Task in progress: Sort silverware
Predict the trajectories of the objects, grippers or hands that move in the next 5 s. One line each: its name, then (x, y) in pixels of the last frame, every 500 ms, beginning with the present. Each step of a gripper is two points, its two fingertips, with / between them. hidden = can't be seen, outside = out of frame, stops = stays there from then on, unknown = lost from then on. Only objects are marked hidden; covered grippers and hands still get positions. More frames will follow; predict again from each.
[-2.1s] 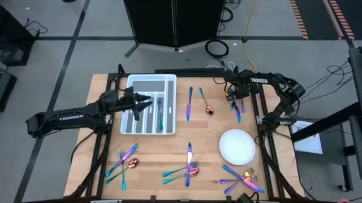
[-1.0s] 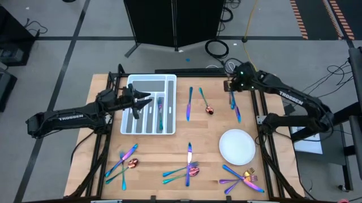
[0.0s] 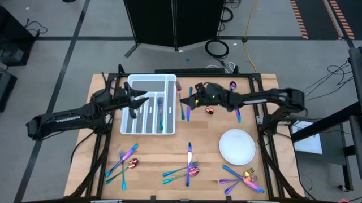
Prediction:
teal-handled iridescent fork: (180, 100) (168, 104) (165, 107) (161, 110) (160, 112) stops
robot's left gripper: (147, 92)/(149, 97) (144, 89)/(145, 95) (143, 89)/(145, 94) (143, 89)/(145, 94) (143, 89)/(145, 94) (143, 88)/(145, 94) (143, 88)/(145, 94) (144, 90)/(145, 96) (146, 97)/(146, 103) (147, 107)/(145, 113) (148, 108)/(146, 115)
robot's right gripper: (179, 100)/(179, 100) (167, 104)/(167, 104) (157, 111)/(157, 111) (159, 112)/(159, 112) (160, 111)/(160, 111) (160, 110)/(161, 110) (159, 108)/(161, 107) (170, 115)/(171, 114) (209, 152)/(211, 150) (231, 176)/(231, 173) (235, 186)/(233, 183)

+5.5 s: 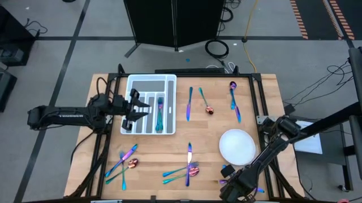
purple-handled iridescent fork: hidden hidden hidden hidden (220, 180) (215, 179) (199, 168) (181, 156) (175, 150) (173, 148) (173, 147)
blue-handled iridescent knife: (243, 179) (243, 179) (242, 178) (238, 175) (224, 166) (215, 157) stops
robot's left gripper: (150, 106)/(148, 113) (149, 105)/(148, 113) (150, 106)/(148, 113) (150, 106)/(149, 113) (150, 106)/(149, 113) (150, 106)/(149, 113) (153, 121)/(149, 127) (172, 139)/(166, 143) (174, 148)/(167, 152) (174, 147)/(168, 151) (172, 147)/(171, 148)
robot's right gripper: (237, 191)/(235, 188) (237, 189)/(235, 186) (238, 186)/(236, 184) (231, 183)/(231, 183) (215, 184)/(215, 184) (209, 183)/(209, 183) (187, 168)/(187, 168) (176, 156)/(176, 156) (170, 152)/(170, 152) (170, 149)/(170, 149) (170, 148)/(170, 148)

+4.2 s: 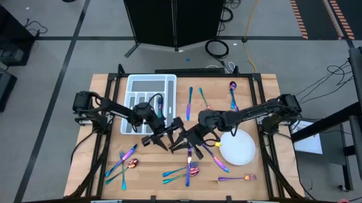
purple-handled iridescent fork: (174, 148) (173, 147) (172, 144) (170, 137) (168, 131) (169, 129) (171, 131) (172, 129) (173, 127) (175, 125) (166, 119)
robot's left gripper: (174, 147)/(168, 151) (172, 149)/(167, 152) (171, 148)/(171, 148) (170, 141)/(170, 141) (160, 127)/(160, 127) (159, 127)/(159, 127) (163, 129)/(163, 129) (163, 128)/(163, 128) (163, 127)/(163, 127) (156, 113)/(156, 117) (140, 104)/(140, 108)
robot's right gripper: (170, 150)/(170, 150) (170, 148)/(170, 148) (170, 148)/(170, 148) (176, 142)/(174, 137) (198, 136)/(196, 130) (181, 130)/(181, 124) (178, 132)/(178, 127) (181, 131)/(182, 127) (182, 128)/(182, 128) (186, 126)/(186, 126) (178, 120)/(178, 120)

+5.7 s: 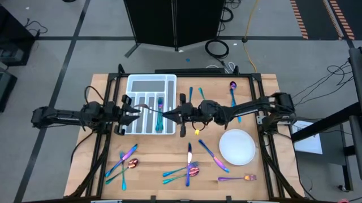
purple-handled iridescent fork: (152, 109) (151, 110) (150, 110) (149, 110) (149, 109) (149, 108) (152, 106) (155, 106) (158, 106) stops
robot's left gripper: (141, 112)/(140, 117) (150, 105)/(149, 116) (153, 104)/(152, 115) (150, 104)/(149, 112) (150, 107)/(150, 108) (150, 107)/(150, 107) (153, 106)/(153, 106) (158, 108)/(158, 108) (159, 107)/(159, 107) stops
robot's right gripper: (162, 115)/(162, 115) (156, 116)/(156, 116) (156, 115)/(156, 115) (156, 114)/(156, 114) (156, 114)/(156, 114) (156, 118)/(157, 111) (158, 115)/(160, 106) (159, 112)/(160, 103) (159, 111)/(160, 105) (159, 110)/(159, 107) (159, 108)/(159, 108)

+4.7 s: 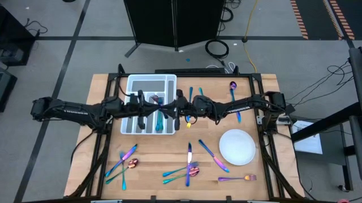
purple-handled iridescent fork: (159, 106) (158, 104) (156, 103) (157, 104) (158, 109) (157, 111) stops
robot's left gripper: (161, 106)/(161, 106) (159, 102)/(160, 106) (146, 99)/(148, 104) (142, 98)/(144, 103) (140, 97)/(142, 102) (139, 95)/(141, 100) (140, 95)/(142, 101) (140, 96)/(142, 101) (140, 96)/(142, 101) (141, 98)/(142, 104) (141, 110)/(140, 116)
robot's right gripper: (159, 109)/(159, 107) (159, 107)/(159, 107) (160, 100)/(160, 100) (155, 108)/(155, 108) (159, 111)/(159, 111) (158, 112)/(158, 112) (156, 113)/(158, 112) (155, 112)/(158, 111) (155, 113)/(159, 112) (156, 111)/(159, 108) (176, 154)/(177, 149)

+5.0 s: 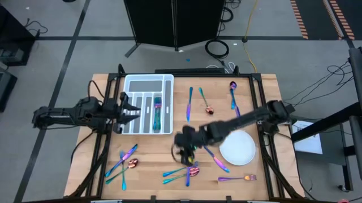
teal-blue iridescent fork: (182, 169) (182, 169) (181, 169) (179, 170) (172, 170) (168, 160) (170, 150) (162, 131) (162, 114) (158, 115) (156, 115)
purple-handled iridescent knife: (189, 164) (189, 164) (189, 164) (188, 164) (184, 166) (182, 166) (188, 164) stops
robot's left gripper: (141, 110)/(140, 116) (142, 124)/(140, 131) (147, 127)/(144, 133) (147, 126)/(144, 133) (146, 125)/(144, 132) (146, 126)/(144, 132) (146, 125)/(144, 132) (147, 125)/(145, 132) (145, 112)/(146, 118) (144, 109)/(145, 115) (144, 112)/(145, 118)
robot's right gripper: (176, 154)/(177, 149) (180, 171)/(178, 166) (180, 171)/(178, 166) (181, 171)/(180, 169) (171, 171)/(171, 171) (166, 158)/(166, 158) (164, 150)/(164, 150) (162, 129)/(162, 129) (164, 108)/(164, 108) (157, 112)/(157, 112) (156, 116)/(156, 116)

